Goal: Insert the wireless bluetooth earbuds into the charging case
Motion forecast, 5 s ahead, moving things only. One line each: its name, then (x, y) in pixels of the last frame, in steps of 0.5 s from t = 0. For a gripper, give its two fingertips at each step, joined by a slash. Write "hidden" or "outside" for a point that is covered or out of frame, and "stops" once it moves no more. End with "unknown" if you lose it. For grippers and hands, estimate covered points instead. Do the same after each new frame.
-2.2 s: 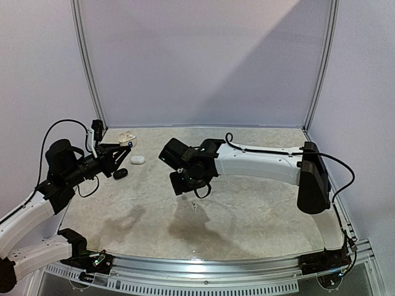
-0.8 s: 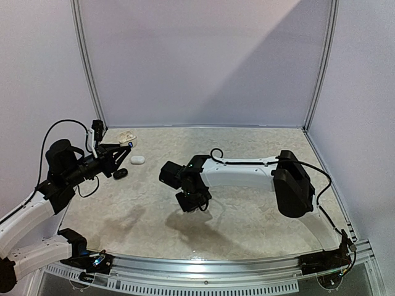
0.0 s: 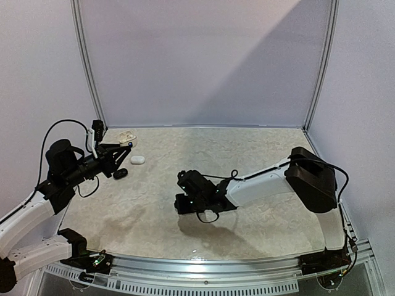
open white charging case: (128, 139) (128, 139) (128, 139) (128, 139) (128, 139) (128, 139) (128, 141) (133, 141) (139, 139) stops
white earbud: hidden hidden hidden hidden (188, 208) hidden hidden hidden (130, 85) (122, 106) (121, 117)
robot's left gripper: (127, 146)/(130, 148) (127, 146)/(130, 148) (127, 146)/(130, 149) (127, 146)/(130, 149) (127, 147)/(130, 149) (127, 147)/(130, 149) (127, 148)/(130, 150) (131, 148)/(134, 151) (139, 145)/(138, 151) (142, 144)/(140, 150) (140, 142)/(138, 148)
robot's right gripper: (177, 204)/(180, 204) (175, 206)/(179, 206) (180, 209)/(185, 208) (186, 209)/(195, 208) (185, 202)/(195, 199) (178, 208)/(187, 202) (186, 210)/(189, 208) (182, 188)/(184, 187) (154, 57)/(156, 54) (118, 117)/(119, 113) (122, 121)/(124, 117)

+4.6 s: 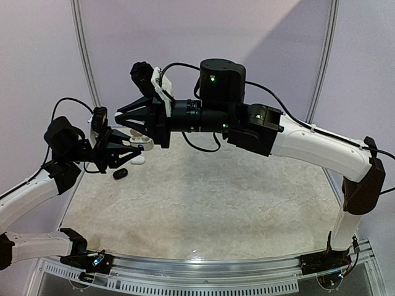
white earbud: (118, 114) (122, 118) (126, 122) (126, 124) (129, 122) (130, 123) (131, 124) (132, 126) (133, 126) (133, 127) (133, 130)
robot's right gripper: (118, 118)/(119, 114) (123, 123)/(125, 119) (124, 126)/(126, 122) (125, 129)/(127, 125) (128, 125)/(131, 121) (129, 126)/(132, 123) (129, 127)/(132, 124) (132, 128)/(135, 126) (134, 129)/(137, 126) (133, 130)/(138, 126) (133, 134)/(138, 129)

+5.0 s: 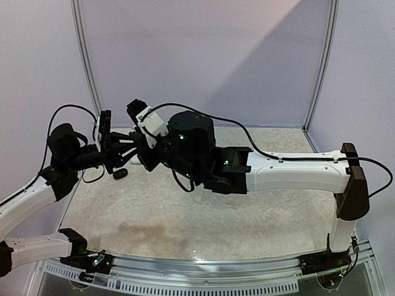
robot's right gripper: (133, 134)/(138, 129) (134, 135)/(140, 130) (135, 137)/(142, 131) stops

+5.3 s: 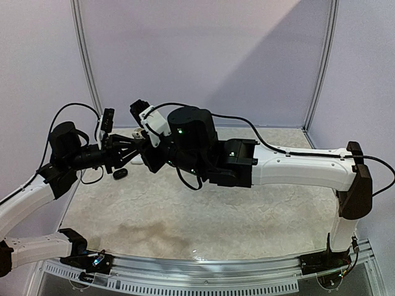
open white charging case: (143, 139) (143, 139) (143, 138) (143, 137) (143, 138) (140, 133) (136, 128) (136, 126) (135, 125) (138, 123) (151, 119)
white earbud: (135, 135) (135, 135) (131, 138) (115, 220) (96, 232) stops
robot's left gripper: (142, 143)/(143, 147) (142, 143)/(143, 147) (142, 143)/(142, 147) (142, 143)/(142, 147) (140, 144)/(142, 147) (138, 134)/(136, 138) (137, 134)/(134, 139) (136, 133)/(133, 138) (137, 131)/(134, 136) (137, 132)/(134, 137) (140, 131)/(134, 140)
robot's right gripper: (134, 141)/(144, 132) (135, 140)/(145, 131) (141, 134)/(151, 125) (144, 134)/(154, 125) (152, 123)/(165, 112) (159, 157)/(170, 139) (146, 138)/(155, 125) (141, 132)/(146, 125) (140, 131)/(144, 126) (137, 134)/(141, 129) (139, 136)/(142, 131)

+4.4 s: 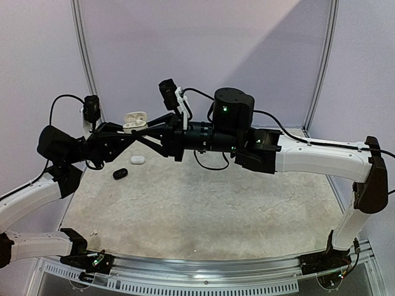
open white charging case: (136, 124) (148, 120) (161, 116) (187, 118) (197, 121) (200, 123) (203, 125) (203, 126) (204, 126) (207, 124) (211, 123)
robot's left gripper: (137, 132)/(134, 137) (137, 132)/(135, 137) (134, 136)/(136, 158) (102, 198)/(106, 213) (88, 222)/(87, 234) (93, 228)/(92, 238) (97, 228)/(97, 231) (106, 219)/(106, 219) (86, 221)/(85, 223) (83, 238)/(82, 239) (96, 232)/(96, 232)
robot's right gripper: (137, 134)/(141, 128) (138, 134)/(141, 129) (156, 129)/(160, 125) (194, 123)/(197, 119) (198, 129)/(201, 125) (201, 133)/(204, 129) (204, 132)/(207, 128) (205, 135)/(208, 131) (206, 134)/(209, 129) (208, 132)/(212, 128) (211, 132)/(215, 127)

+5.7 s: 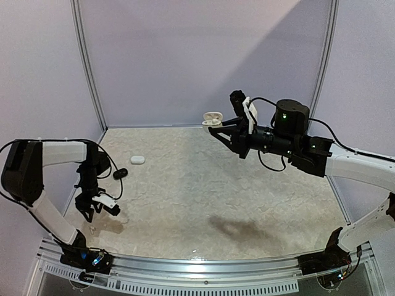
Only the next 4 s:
robot's left gripper: (98, 214)/(90, 222) (102, 228)/(91, 236) (97, 226)/(88, 234) (97, 226)/(91, 232) (95, 226)/(88, 232) (94, 226)/(91, 229) (95, 225)/(92, 228) (117, 216)/(113, 217) (139, 218)/(134, 218)

